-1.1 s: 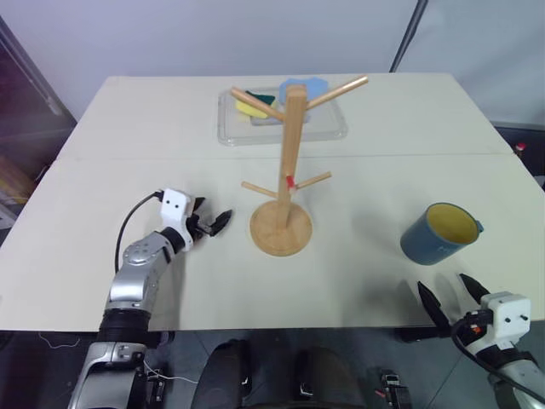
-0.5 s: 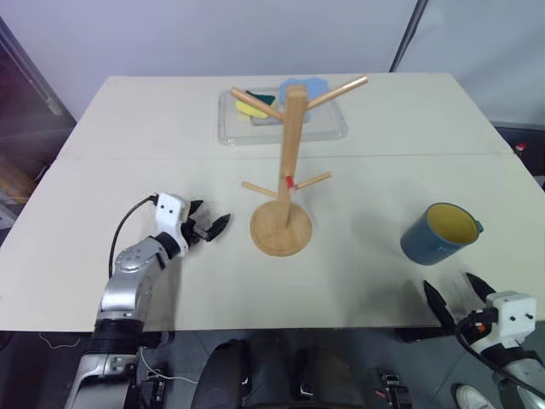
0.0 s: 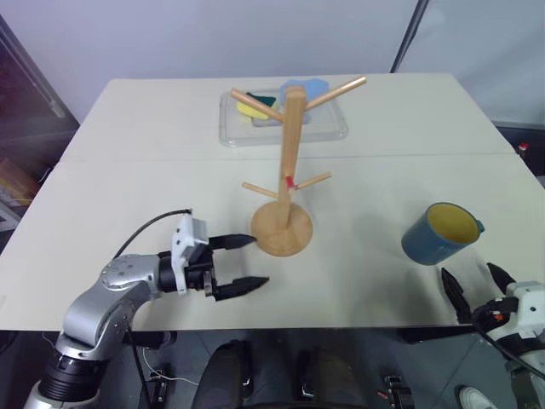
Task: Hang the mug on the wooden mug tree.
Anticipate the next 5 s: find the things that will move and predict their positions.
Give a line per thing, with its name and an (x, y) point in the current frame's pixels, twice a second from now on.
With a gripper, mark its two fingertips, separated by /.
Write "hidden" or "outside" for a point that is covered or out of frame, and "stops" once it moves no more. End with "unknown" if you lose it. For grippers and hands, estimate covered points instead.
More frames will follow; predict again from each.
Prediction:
blue mug with yellow interior: (440, 233) (437, 232) (434, 230) (430, 228) (430, 227) (411, 228) (362, 231) (326, 234) (303, 231) (279, 228) (276, 219)
left gripper: (257, 239)/(269, 279) (265, 248)/(277, 291) (265, 251)/(276, 294) (264, 254)/(276, 297) (261, 248)/(273, 291) (255, 240)/(269, 281) (240, 223)/(257, 258) (233, 218)/(251, 252) (229, 214)/(247, 248) (225, 210)/(243, 244) (226, 208)/(244, 242)
right gripper: (442, 268)/(487, 262) (445, 255)/(488, 246) (445, 243)/(484, 229) (445, 232)/(479, 212) (454, 222)/(462, 212) (431, 213)/(437, 205) (373, 194)/(376, 187) (336, 193)/(339, 186) (313, 191)/(316, 183) (290, 189)/(293, 181) (286, 185)/(290, 177)

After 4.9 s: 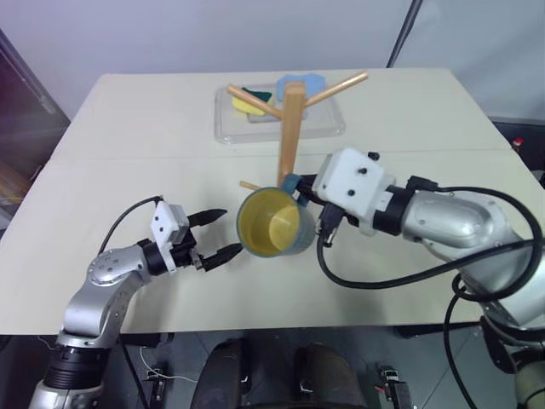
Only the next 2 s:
wooden mug tree: (288, 170) (286, 169) (283, 168) (261, 167) (256, 167)
left gripper: (227, 210)/(244, 245) (222, 200)/(240, 234) (216, 189)/(234, 226) (218, 185)/(236, 222) (217, 180)/(236, 215)
right gripper: (286, 185)/(290, 177) (284, 184)/(289, 176) (281, 183)/(285, 176) (277, 191)/(299, 160) (298, 183)/(321, 142)

